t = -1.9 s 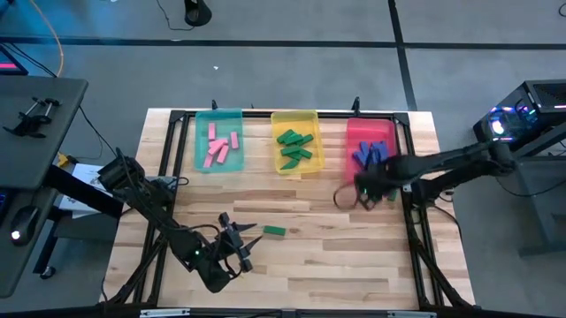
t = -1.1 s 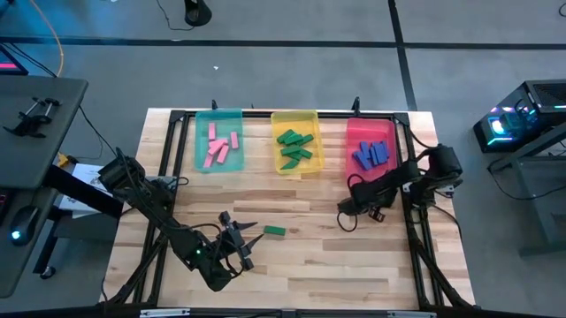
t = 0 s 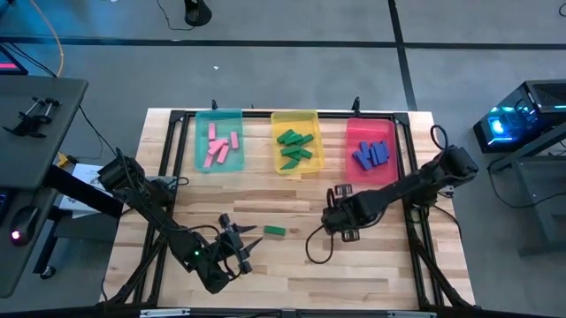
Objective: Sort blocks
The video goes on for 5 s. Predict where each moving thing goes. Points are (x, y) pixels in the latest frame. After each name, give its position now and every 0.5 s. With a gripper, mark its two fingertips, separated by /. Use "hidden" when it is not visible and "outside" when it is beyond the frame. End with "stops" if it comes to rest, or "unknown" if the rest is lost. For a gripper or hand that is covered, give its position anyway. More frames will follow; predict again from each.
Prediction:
pink block: hidden hidden hidden hidden (232, 230) (232, 225) (233, 221) (229, 226) (227, 228) (227, 208) (228, 176)
robot's left gripper: (258, 227)/(262, 238) (258, 228)/(262, 238) (258, 228)/(262, 238) (258, 231)/(263, 241) (239, 244)/(244, 253) (230, 230)/(237, 236) (228, 220)/(236, 225) (227, 223)/(233, 228) (221, 226)/(231, 234) (225, 225)/(230, 230) (226, 176)/(229, 178)
robot's right gripper: (340, 215)/(339, 208) (345, 227)/(341, 216) (301, 202)/(301, 199) (300, 143)/(301, 141) (297, 147)/(302, 140) (284, 156)/(287, 145) (312, 213)/(312, 201) (325, 242)/(326, 230) (326, 242)/(326, 230) (325, 246)/(325, 234) (302, 224)/(302, 213)

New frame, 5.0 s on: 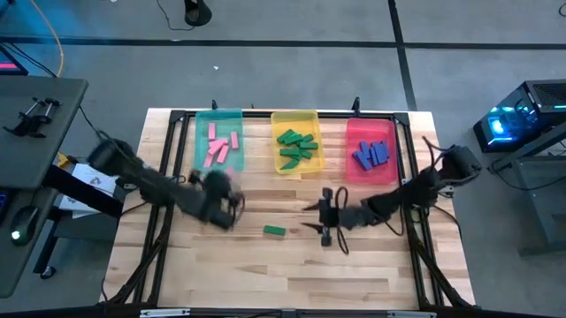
green block: (274, 231) (274, 231) (274, 231) (275, 228) (276, 211) (299, 157) (306, 142) stops
pink block: (228, 176) (225, 156) (221, 137) stops
robot's left gripper: (226, 176)/(229, 178) (215, 138)/(218, 140) (215, 135)/(221, 139) (212, 129)/(222, 136) (223, 147)/(230, 158) (238, 172)/(243, 183) (246, 193)/(252, 203) (226, 169)/(229, 180) (208, 163)/(209, 174) (223, 172)/(222, 182) (222, 158)/(224, 168)
robot's right gripper: (302, 224)/(302, 213) (295, 212)/(295, 201) (289, 231)/(289, 220) (269, 234)/(270, 220) (270, 222)/(270, 218) (285, 143)/(287, 140) (294, 140)/(297, 136) (314, 149)/(317, 142) (357, 192)/(356, 187) (366, 209)/(363, 204) (353, 193)/(352, 189)

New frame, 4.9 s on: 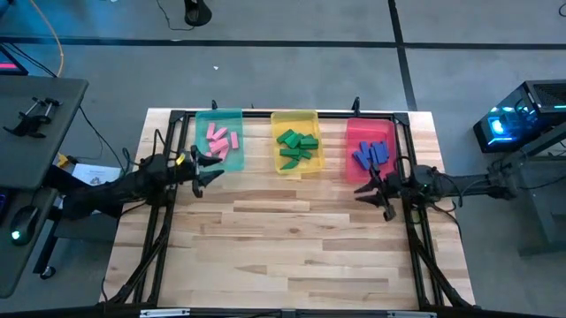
robot's left gripper: (223, 162)/(224, 172) (219, 150)/(222, 159) (223, 160)/(224, 171) stops
robot's right gripper: (356, 199)/(354, 194) (353, 184)/(352, 179) stops

